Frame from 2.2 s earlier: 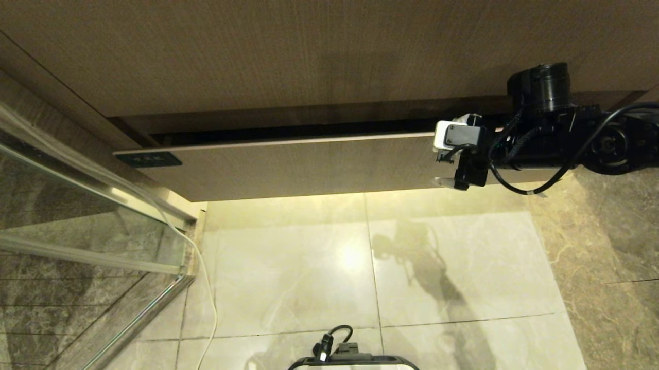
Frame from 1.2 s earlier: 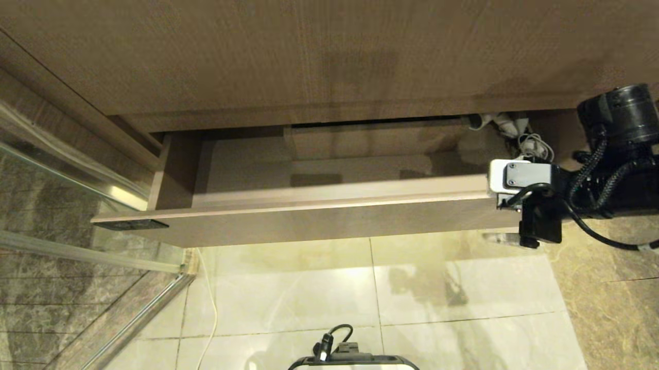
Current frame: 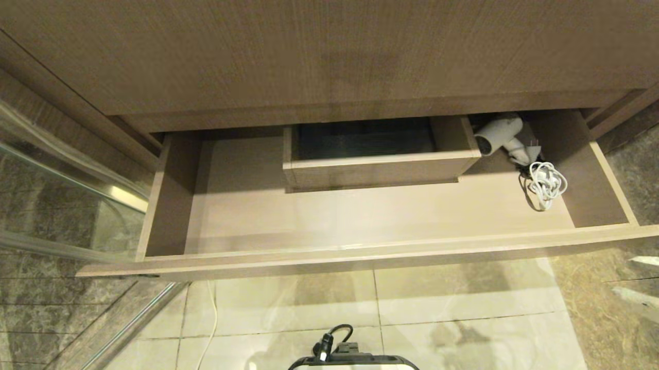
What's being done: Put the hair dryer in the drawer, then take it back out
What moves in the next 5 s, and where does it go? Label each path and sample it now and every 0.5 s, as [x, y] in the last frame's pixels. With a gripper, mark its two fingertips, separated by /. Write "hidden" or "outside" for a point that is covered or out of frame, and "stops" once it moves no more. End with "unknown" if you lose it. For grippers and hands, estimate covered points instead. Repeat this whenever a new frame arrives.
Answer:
wooden drawer: [374, 199] [376, 219] [377, 231] [377, 232] [377, 232] [377, 232] [377, 232] [377, 232] [377, 232] [377, 235] [377, 238]
white hair dryer: [512, 146] [520, 166] [525, 178] [525, 180] [525, 180] [525, 180] [524, 180] [557, 169] [595, 156] hidden hidden
robot's right gripper: [619, 285]/[637, 259] [625, 205]/[627, 204] [595, 183]/[596, 183] [568, 198]/[590, 184] [543, 200]/[574, 180] [524, 204]/[556, 184] [528, 199]/[544, 189] [548, 191]/[563, 182] [601, 177]/[621, 164] outside outside

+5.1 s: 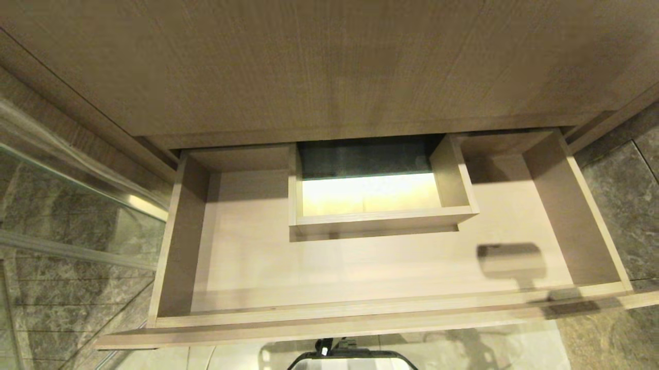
wooden drawer: [377, 238] [376, 242] [374, 247] [372, 251] [371, 256] [371, 271] [373, 294] [375, 309] [376, 324] [377, 334] [377, 334]
robot's right gripper: outside outside outside outside outside outside outside outside outside outside [636, 125]/[654, 98]

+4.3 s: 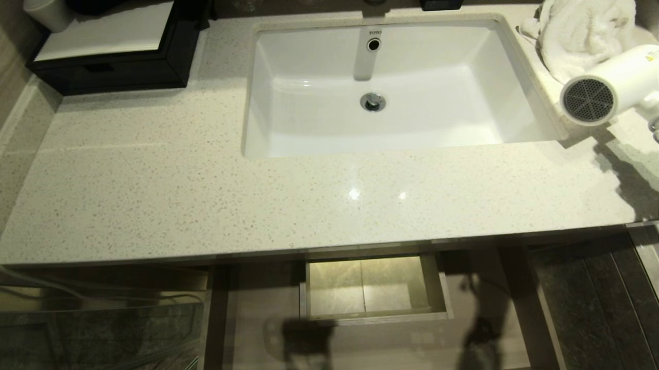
wooden drawer: [377, 334] [377, 334] [377, 334] [377, 334] [377, 334] [377, 331] [375, 313] [373, 287] [371, 261] [371, 243] [371, 231]
white hair dryer: [629, 98] [620, 98] [611, 99] [604, 100] [602, 100] [600, 96] [588, 75] [567, 49] [546, 23] hidden hidden
robot's right gripper: outside [648, 121]/outside [634, 136]/[657, 99] outside outside outside outside outside outside outside outside

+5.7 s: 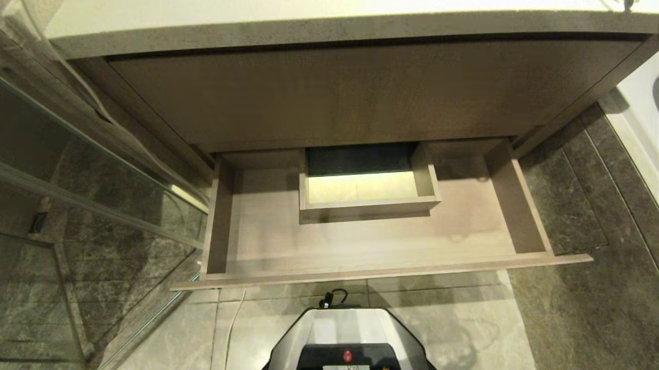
wooden drawer: [371, 214] [373, 206] [376, 211] [376, 218] [377, 225] [377, 230] [377, 230] [377, 230] [375, 216] [373, 189] [370, 167]
robot's right gripper: outside outside outside outside outside outside outside outside outside [634, 227]/[636, 227] [625, 180]/[626, 179]

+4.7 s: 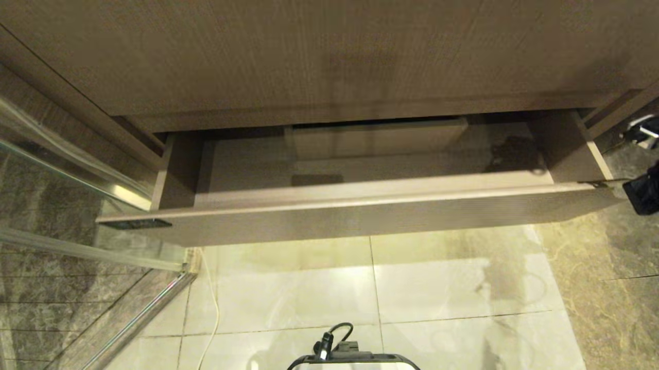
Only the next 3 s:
wooden drawer: [372, 180] [368, 161] [366, 145] stops
robot's right gripper: [620, 188]/[621, 187] [633, 185]/[634, 185] outside outside outside outside outside

